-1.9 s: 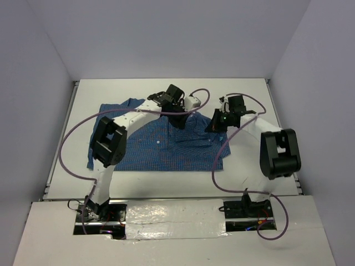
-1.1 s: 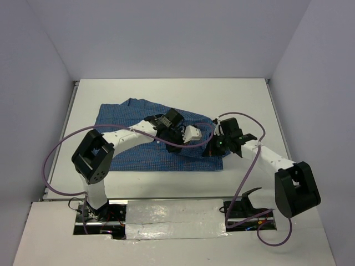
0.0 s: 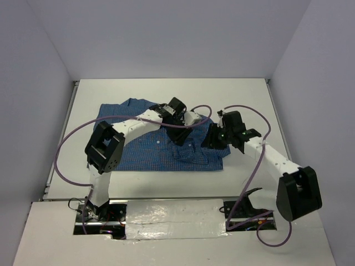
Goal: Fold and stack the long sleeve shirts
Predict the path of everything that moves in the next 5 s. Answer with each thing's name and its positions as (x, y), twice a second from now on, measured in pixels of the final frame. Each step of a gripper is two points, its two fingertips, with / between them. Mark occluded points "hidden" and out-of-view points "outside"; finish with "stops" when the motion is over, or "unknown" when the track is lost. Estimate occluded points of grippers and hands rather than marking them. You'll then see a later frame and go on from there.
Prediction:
blue checked long sleeve shirt: (155, 139) (155, 139) (155, 139) (155, 139) (155, 139) (155, 139) (155, 139) (155, 139) (154, 145) (153, 150) (153, 150)
robot's left gripper: (179, 140)/(182, 145) (178, 143)/(183, 150) (177, 145)/(181, 150) (183, 144)/(183, 144) (179, 137)/(180, 139) (172, 125)/(180, 135) (142, 124)/(152, 131) (84, 162)/(98, 163) (90, 168)/(90, 168) (75, 164)/(89, 169) (84, 117)/(98, 118)
robot's right gripper: (202, 145)/(207, 147) (196, 144)/(202, 146) (195, 148)/(201, 149) (199, 146)/(199, 146) (195, 142)/(202, 144) (200, 138)/(213, 142) (212, 143)/(225, 148) (211, 162)/(219, 166) (216, 165)/(216, 165) (217, 153)/(232, 160) (168, 90)/(179, 91)

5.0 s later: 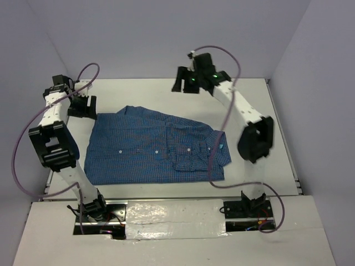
robot's left gripper: (82, 117)/(96, 118) (88, 115)/(102, 115) (98, 118)/(104, 118) (103, 123)/(103, 123) (101, 121)/(107, 121) (106, 102)/(117, 106) (168, 86)/(179, 94) (162, 100)/(174, 107) (174, 108)/(174, 108) (181, 76)/(181, 76) (193, 88)/(193, 88)
robot's right gripper: (172, 91)/(183, 92) (148, 111)/(159, 114) (154, 119)/(154, 119) (166, 92)/(166, 92) (148, 114)/(155, 110) (132, 152)/(141, 136) (187, 125)/(203, 121) (207, 132)/(223, 133) (208, 136)/(221, 140) (212, 130)/(223, 135) (211, 84)/(222, 91)

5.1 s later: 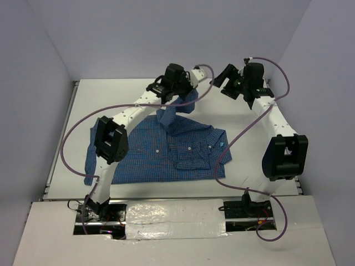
blue checked long sleeve shirt: (155, 147) (155, 148) (154, 149) (154, 149) (154, 149) (154, 149) (156, 145) (156, 141) (155, 138) (154, 139) (154, 146)
robot's left gripper: (193, 91)/(193, 91) (198, 118)/(199, 127) (200, 116)/(203, 130) (103, 111)/(117, 116) (91, 118)/(105, 119) (89, 121)/(102, 121) (102, 120)/(102, 120) (96, 109)/(96, 109) (95, 111)/(95, 111) (96, 112)/(96, 112) (100, 134)/(101, 136)
robot's right gripper: (211, 83)/(221, 91) (214, 104)/(223, 115) (218, 108)/(226, 117) (209, 115)/(218, 124) (202, 119)/(210, 125) (206, 119)/(208, 121) (209, 102)/(209, 102) (212, 56)/(212, 56) (221, 42)/(221, 42) (193, 69)/(193, 69) (199, 116)/(199, 116)

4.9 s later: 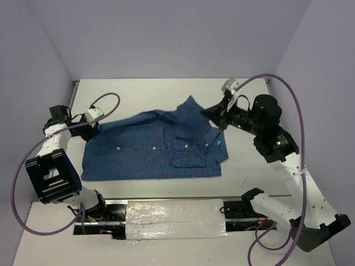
blue checked long sleeve shirt: (154, 145) (153, 149) (153, 150) (154, 151) (154, 152) (154, 152) (154, 152) (153, 138) (153, 138) (153, 141) (153, 143)
robot's left gripper: (99, 131)/(99, 132) (97, 137)/(100, 146) (101, 120)/(110, 123) (109, 135)/(109, 135) (113, 158)/(114, 164) (110, 153)/(116, 160) (113, 155)/(113, 155) (100, 100)/(100, 100) (97, 107)/(97, 107) (97, 102)/(97, 102) (94, 122)/(94, 122)
robot's right gripper: (201, 110)/(201, 110) (193, 145)/(193, 145) (193, 150)/(193, 150) (193, 151)/(193, 151) (194, 153)/(194, 153) (195, 154)/(195, 154) (196, 153)/(196, 153) (200, 79)/(200, 79) (197, 60)/(197, 60) (194, 49)/(194, 49) (204, 90)/(204, 90)

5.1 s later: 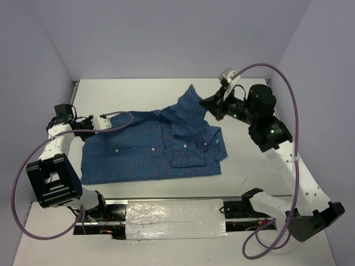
blue checked long sleeve shirt: (153, 144) (152, 149) stops
robot's left gripper: (96, 130)/(96, 130) (92, 135)/(92, 135) (89, 138)/(89, 138) (90, 140)/(88, 154) (102, 95)/(106, 114) (169, 120)/(168, 137) (179, 129)/(177, 135) (177, 132)/(177, 132) (176, 131)/(176, 131) (174, 125)/(174, 125) (176, 116)/(176, 116)
robot's right gripper: (200, 101)/(200, 101) (201, 124)/(201, 124) (208, 129)/(208, 129) (203, 141)/(203, 141) (189, 140)/(189, 140) (183, 137)/(183, 137) (183, 139)/(183, 139) (181, 146)/(189, 135) (185, 140)/(185, 140) (186, 138)/(186, 138) (189, 128)/(189, 128)

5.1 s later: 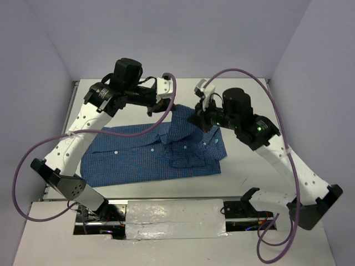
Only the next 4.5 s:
robot's left gripper: (176, 108)/(176, 108) (171, 84)/(171, 84) (168, 81)/(168, 81) (166, 104)/(166, 104) (167, 121)/(167, 121) (150, 145)/(150, 145) (145, 162)/(145, 162) (147, 161)/(147, 161) (147, 159)/(147, 159) (149, 157)/(149, 157)
robot's right gripper: (188, 119)/(188, 119) (187, 79)/(187, 79) (184, 76)/(184, 76) (183, 108)/(183, 108) (180, 132)/(180, 132) (176, 167)/(181, 153) (191, 126)/(200, 126) (182, 130)/(196, 129) (195, 139)/(202, 139) (206, 138)/(212, 140)

